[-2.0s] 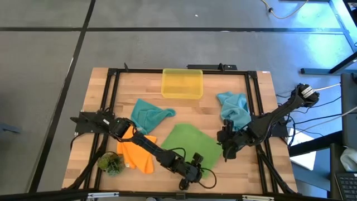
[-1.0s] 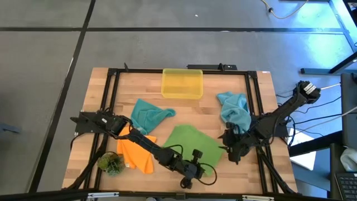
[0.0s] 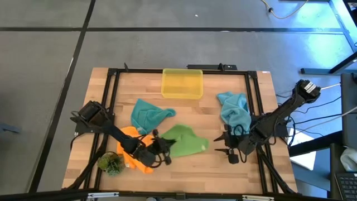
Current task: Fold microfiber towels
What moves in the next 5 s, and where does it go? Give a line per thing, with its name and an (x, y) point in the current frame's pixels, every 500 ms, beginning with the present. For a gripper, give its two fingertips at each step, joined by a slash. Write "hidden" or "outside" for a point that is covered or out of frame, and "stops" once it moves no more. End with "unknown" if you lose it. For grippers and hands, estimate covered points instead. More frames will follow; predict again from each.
green microfiber towel: (184, 141) (175, 143) (175, 144) (175, 144) (175, 144) (175, 144) (175, 144) (177, 146) (179, 147) (183, 150) (186, 151)
robot's left gripper: (177, 141)/(177, 141) (164, 145)/(164, 145) (162, 140)/(162, 140) (161, 139)/(164, 144) (163, 139)/(166, 145) (165, 148)/(167, 154) (163, 153)/(164, 159) (162, 154)/(164, 160) (163, 153)/(163, 159) (164, 153)/(163, 160) (156, 150)/(156, 157)
robot's right gripper: (215, 150)/(214, 141) (214, 149)/(213, 140) (213, 147)/(212, 139) (213, 147)/(212, 139) (204, 144)/(204, 136) (191, 140)/(190, 134) (186, 135)/(186, 134) (187, 134)/(187, 134) (197, 141)/(197, 141) (200, 146)/(200, 145) (197, 138)/(197, 136)

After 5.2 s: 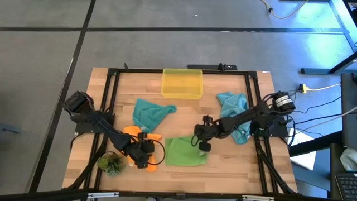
robot's left gripper: (151, 148)/(151, 155) (164, 146)/(164, 153) (169, 149)/(168, 156) (169, 150)/(168, 157) (171, 152)/(170, 158) (175, 153)/(174, 160) (176, 154)/(175, 161) (176, 153)/(175, 160) stops
robot's right gripper: (198, 135)/(198, 134) (201, 135)/(201, 134) (199, 142)/(199, 141) (199, 144)/(199, 143) (198, 138)/(198, 137) (197, 139)/(194, 131) (197, 142)/(195, 135) (198, 145)/(196, 139) (204, 147)/(202, 142) (209, 146)/(207, 141) (205, 139)/(203, 132)

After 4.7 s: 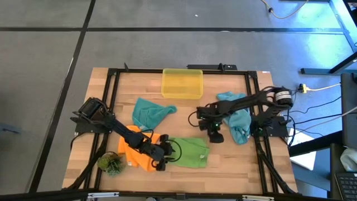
robot's left gripper: (175, 152)/(174, 159) (176, 149)/(176, 156) (174, 139)/(176, 145) (176, 138)/(179, 143) (176, 138)/(178, 142) (177, 140)/(177, 141) (176, 141)/(176, 141) (171, 135)/(171, 135) stops
robot's right gripper: (210, 142)/(208, 136) (202, 141)/(200, 135) (200, 143)/(200, 143) (197, 144)/(197, 144) (196, 140)/(196, 139) (196, 139)/(196, 139) (198, 139)/(198, 138) (198, 139)/(198, 138) (198, 138)/(198, 136) (201, 147)/(201, 143) (203, 146)/(203, 143)

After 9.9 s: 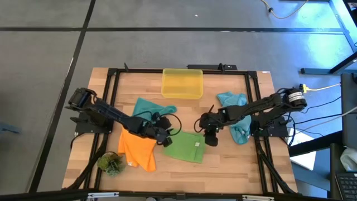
robot's left gripper: (172, 126)/(173, 129) (176, 149)/(176, 153) (193, 162)/(191, 169) (195, 156)/(192, 164) (192, 153)/(190, 160) (192, 153)/(191, 154) (195, 147)/(195, 147) stops
robot's right gripper: (204, 137)/(205, 133) (202, 146)/(201, 142) (203, 148)/(202, 143) (207, 143)/(207, 137) (207, 141)/(206, 136) (208, 145)/(208, 140) (206, 156)/(204, 148) (199, 151)/(198, 140) (197, 146)/(198, 138) (198, 145)/(198, 144) (198, 148)/(198, 140)

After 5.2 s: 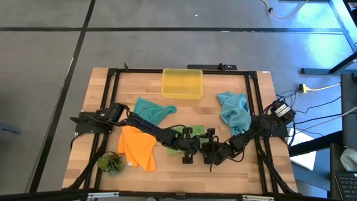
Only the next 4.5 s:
green microfiber towel: (186, 140) (186, 140) (185, 140) (185, 139) (185, 138) (185, 137) (186, 138) (187, 132) (188, 97) (187, 76)
robot's left gripper: (196, 147)/(196, 147) (196, 147)/(196, 147) (193, 147)/(192, 150) (176, 154)/(175, 158) (173, 151)/(173, 158) (171, 147)/(170, 155) (171, 147)/(171, 148) (173, 130)/(173, 130) (171, 89)/(171, 89) (170, 68)/(170, 68)
robot's right gripper: (197, 148)/(198, 137) (196, 147)/(196, 144) (195, 146)/(195, 145) (196, 145)/(196, 145) (195, 144)/(195, 144) (196, 144)/(196, 144) (196, 144)/(196, 144) (197, 129)/(198, 129) (200, 92)/(200, 92) (198, 71)/(198, 70)

